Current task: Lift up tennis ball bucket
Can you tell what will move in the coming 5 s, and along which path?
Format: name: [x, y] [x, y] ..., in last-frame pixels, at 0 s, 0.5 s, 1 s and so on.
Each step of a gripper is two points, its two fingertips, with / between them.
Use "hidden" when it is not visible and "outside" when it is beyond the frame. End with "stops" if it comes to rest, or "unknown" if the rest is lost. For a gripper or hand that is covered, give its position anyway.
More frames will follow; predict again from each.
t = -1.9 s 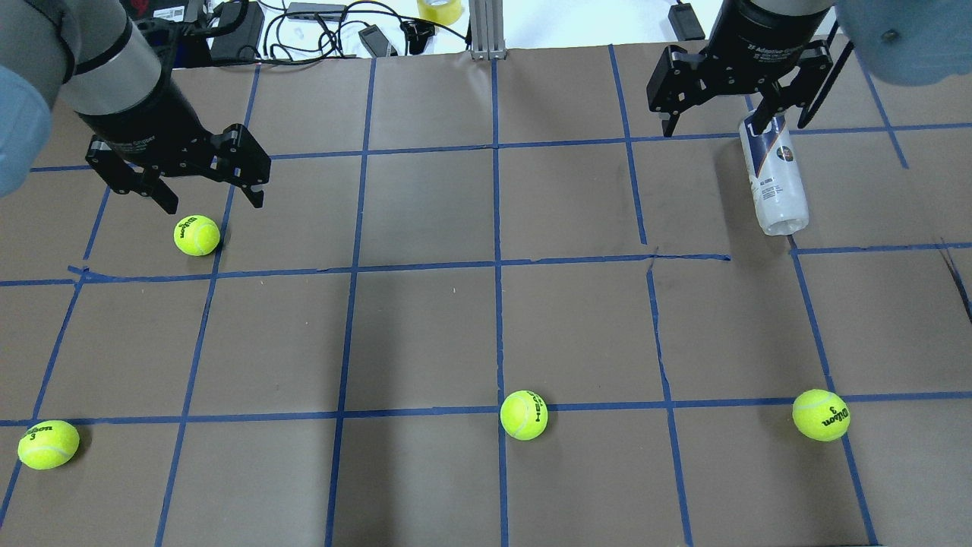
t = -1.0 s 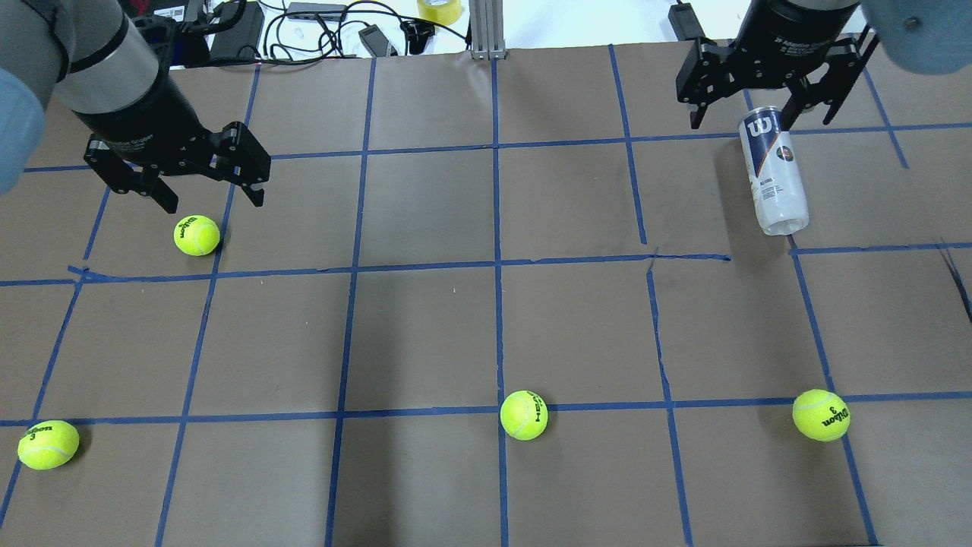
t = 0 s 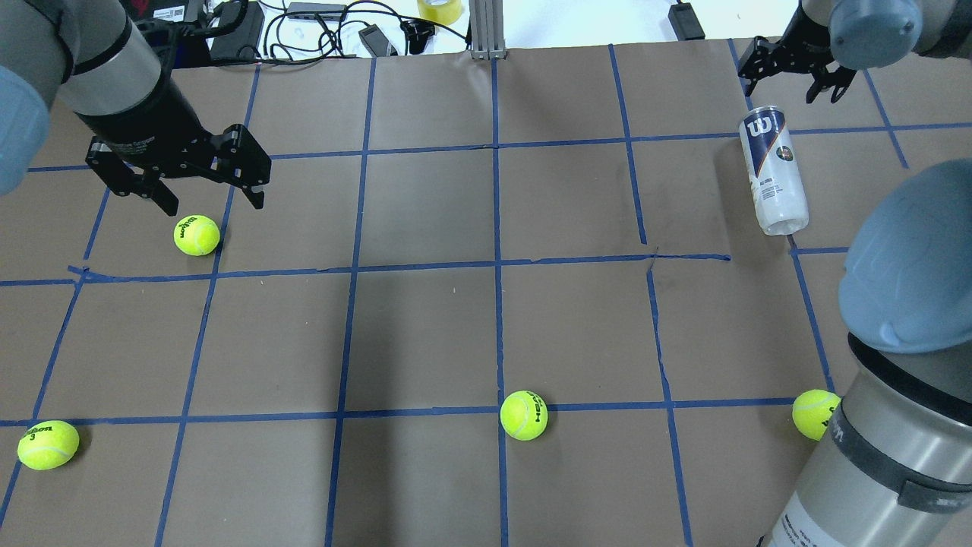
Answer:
Wilson tennis ball can: [773, 170] [773, 170] [773, 170] [773, 170] [773, 170] [777, 156] [712, 153] [625, 155] [554, 163] hidden hidden
robot's right gripper: [751, 91]/[808, 97] [741, 121]/[794, 124] [737, 133]/[787, 134] [734, 131]/[783, 130] [737, 130]/[781, 130] [742, 113]/[783, 112] [677, 103]/[718, 93] [562, 130]/[591, 101] [466, 178]/[474, 136] [438, 226]/[436, 184] [428, 242]/[427, 194]

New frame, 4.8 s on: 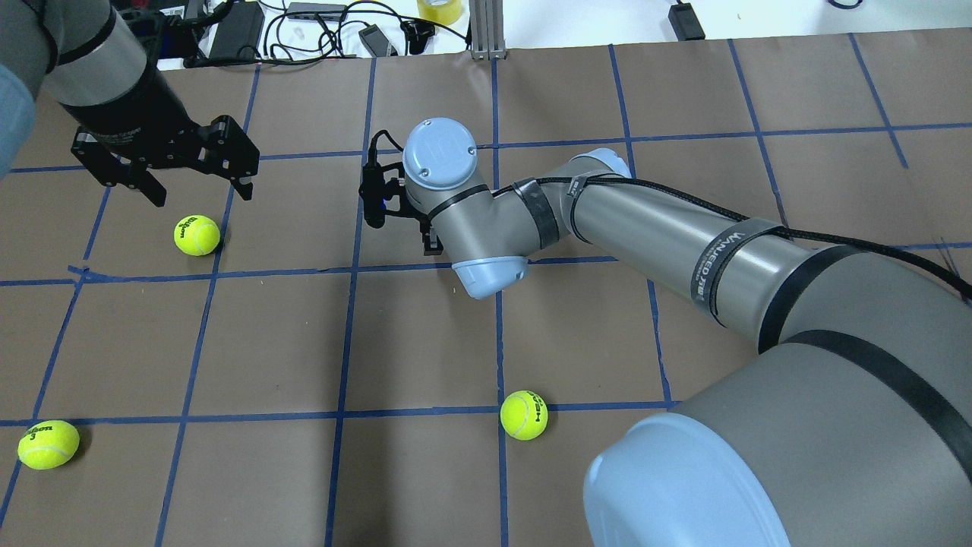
Wilson tennis ball can: hidden hidden [481, 211] [481, 211] [481, 211] [481, 211] [481, 211] [481, 211] [483, 211] [485, 209] [463, 187]
robot's left gripper: [167, 200]/[246, 194] [168, 200]/[247, 194] [168, 201]/[246, 194] [219, 186]/[286, 174] [285, 182]/[339, 163] [320, 179]/[369, 159] [364, 191]/[409, 170] [391, 206]/[434, 185] [412, 223]/[453, 201] [432, 224]/[463, 208] [433, 181]/[449, 171]
robot's right gripper: [430, 238]/[428, 196] [422, 234]/[423, 182] [469, 168]/[484, 117] [572, 122]/[614, 78] [641, 117]/[716, 98] [680, 138]/[767, 125] [683, 144]/[771, 132] [679, 144]/[766, 134] [679, 138]/[768, 129] [682, 125]/[773, 118] [681, 120]/[773, 114]

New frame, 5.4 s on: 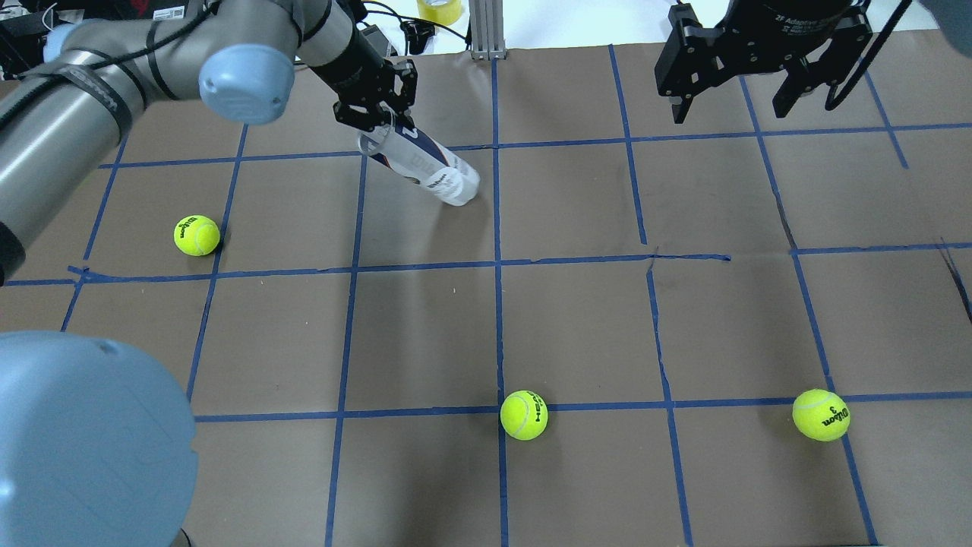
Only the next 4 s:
Wilson tennis ball can: [419, 161] [342, 129] [367, 137] [380, 148] [389, 159] stops
robot's left gripper: [402, 130]/[411, 125] [336, 87]/[339, 86] [371, 100]/[373, 100] [410, 128]/[413, 128] [405, 134]/[433, 134] [371, 97]/[435, 92] [245, 75]/[318, 69] [176, 116]/[255, 106] [173, 158]/[253, 149]
robot's right gripper: [679, 116]/[772, 111] [669, 118]/[760, 116] [668, 120]/[758, 118] stops

